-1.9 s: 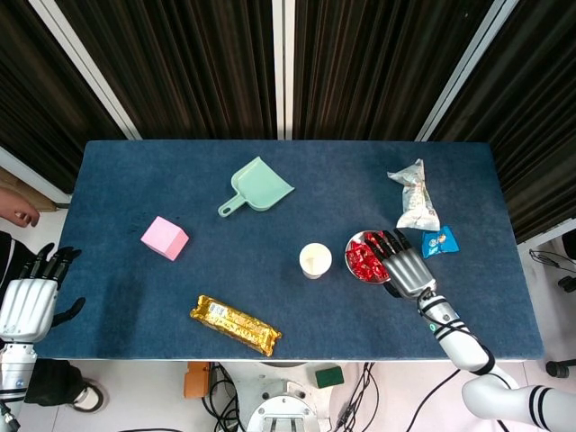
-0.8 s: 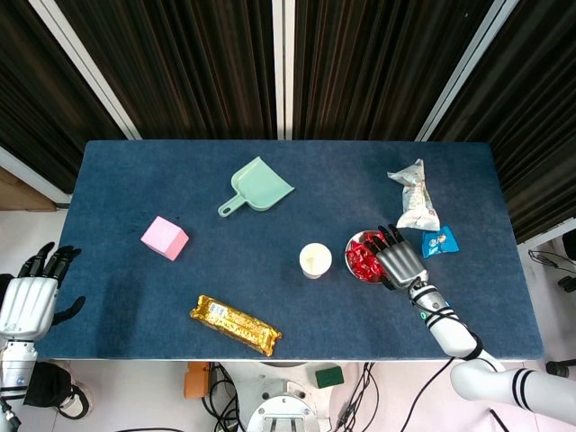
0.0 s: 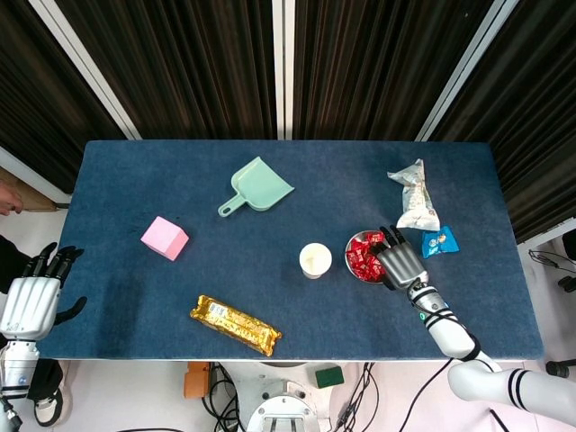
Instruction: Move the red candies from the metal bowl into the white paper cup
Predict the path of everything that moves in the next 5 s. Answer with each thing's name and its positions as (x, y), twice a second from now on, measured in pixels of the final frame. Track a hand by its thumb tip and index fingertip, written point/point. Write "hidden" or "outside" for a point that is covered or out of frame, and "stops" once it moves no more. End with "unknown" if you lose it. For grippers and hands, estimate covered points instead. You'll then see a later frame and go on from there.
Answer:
red wrapped candy: (377, 258) (377, 258) hidden hidden hidden hidden hidden hidden (318, 264) stops
red wrapped candy: (381, 272) hidden hidden hidden hidden hidden (393, 269) stops
right robot hand: (383, 274)/(370, 249) (381, 273)/(370, 251) (380, 269)/(373, 253) (379, 267)/(373, 251) (377, 264)/(371, 248) (375, 258)/(369, 241) (343, 252)/(335, 232) (313, 252)/(304, 234) (308, 255)/(294, 236) (358, 253)/(342, 226) (382, 263)/(369, 238)

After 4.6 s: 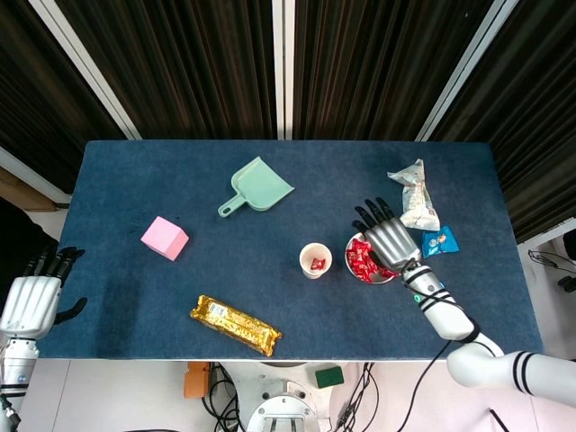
red wrapped candy: (393, 269) (392, 269) (390, 268) (389, 262) (342, 259) (313, 261) (312, 267) stops
right robot hand: (371, 253)/(354, 223) (384, 266)/(373, 242) (395, 275)/(388, 256) (390, 267)/(384, 251) (342, 265)/(336, 250) (329, 261)/(317, 240) (388, 259)/(376, 229) (417, 267)/(411, 242) (414, 272)/(408, 252) (410, 270)/(405, 255) (412, 268)/(409, 256)

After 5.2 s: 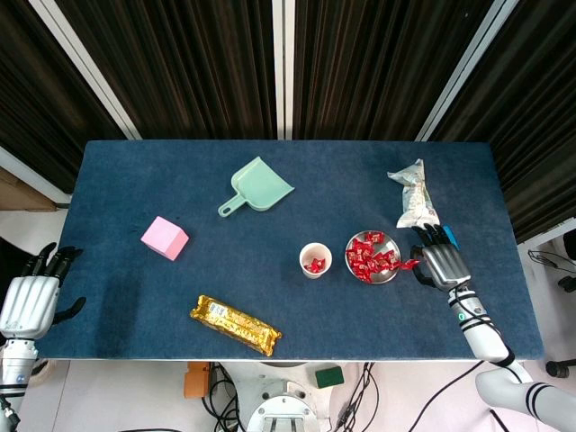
red wrapped candy: (409, 264) (394, 249) (346, 247) (316, 257) (312, 260) stops
red wrapped candy: (364, 274) (364, 274) (364, 274) hidden hidden (365, 275) (367, 272) (368, 263) (324, 257) (316, 262) (316, 262)
right robot hand: (415, 267)/(412, 257) (400, 251)/(398, 241) (348, 250)/(341, 237) (334, 260)/(322, 239) (356, 271)/(342, 247) (367, 282)/(358, 264) (366, 279)/(360, 264) (364, 267)/(360, 257) (322, 259)/(319, 252) (342, 253)/(328, 229) (369, 257)/(359, 238)

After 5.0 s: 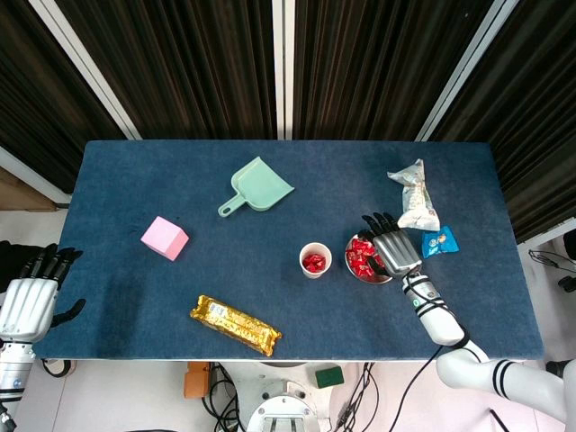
red wrapped candy: (365, 251) (365, 251) (365, 253) (356, 251) (324, 252) (317, 257) stops
red wrapped candy: (381, 261) hidden hidden hidden hidden hidden (381, 261) (381, 261) (382, 261) (376, 259) (336, 258)
right robot hand: (369, 257)/(359, 238) (364, 258)/(356, 244) (363, 259)/(360, 248) (355, 256)/(353, 246) (327, 254)/(325, 245) (329, 254)/(313, 218) (382, 264)/(371, 242) (389, 269)/(380, 249) (386, 270)/(378, 251) (377, 266)/(371, 252) (339, 263)/(333, 250)

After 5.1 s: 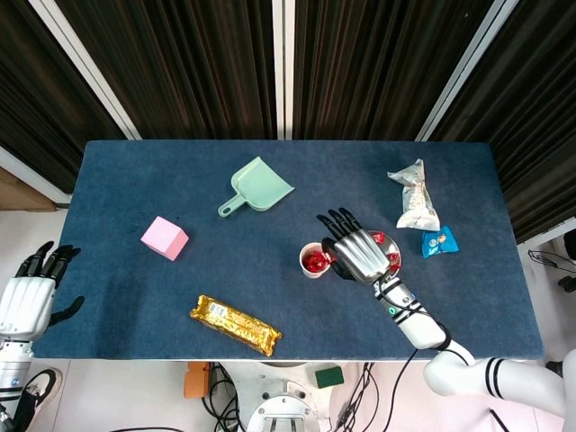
red wrapped candy: hidden hidden (373, 267) (375, 267) (380, 268) (375, 264) (339, 256) (318, 259) stops
right robot hand: (331, 262)/(325, 249) (349, 268)/(333, 234) (377, 275)/(367, 252) (381, 275)/(373, 255) (379, 274)/(375, 258) (372, 268)/(369, 256) (338, 261)/(331, 244) (333, 270)/(310, 227) (369, 274)/(355, 244) (370, 278)/(362, 259) (367, 277)/(364, 263)

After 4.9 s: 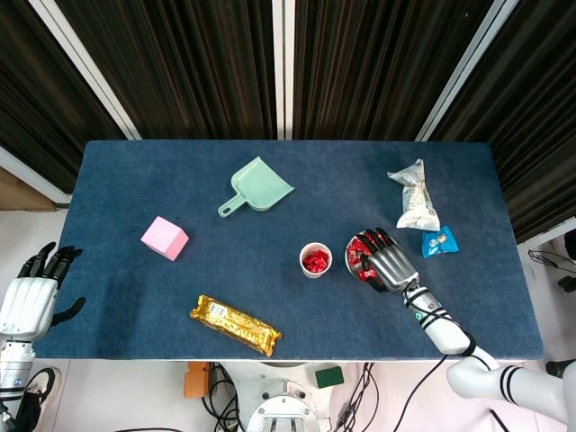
red wrapped candy: (368, 274) (349, 261) (321, 256) stops
red wrapped candy: (364, 259) (364, 259) hidden (364, 259) (364, 259) (364, 259) (367, 258) (351, 252) (321, 253) stops
right robot hand: (367, 280)/(364, 266) (349, 268)/(345, 254) (333, 260)/(326, 244) (359, 253)/(347, 226) (372, 264)/(362, 239) (371, 266)/(361, 247) (369, 263)/(363, 250) (352, 258)/(346, 247) (329, 258)/(322, 245) (352, 252)/(341, 227) (375, 250)/(364, 220)

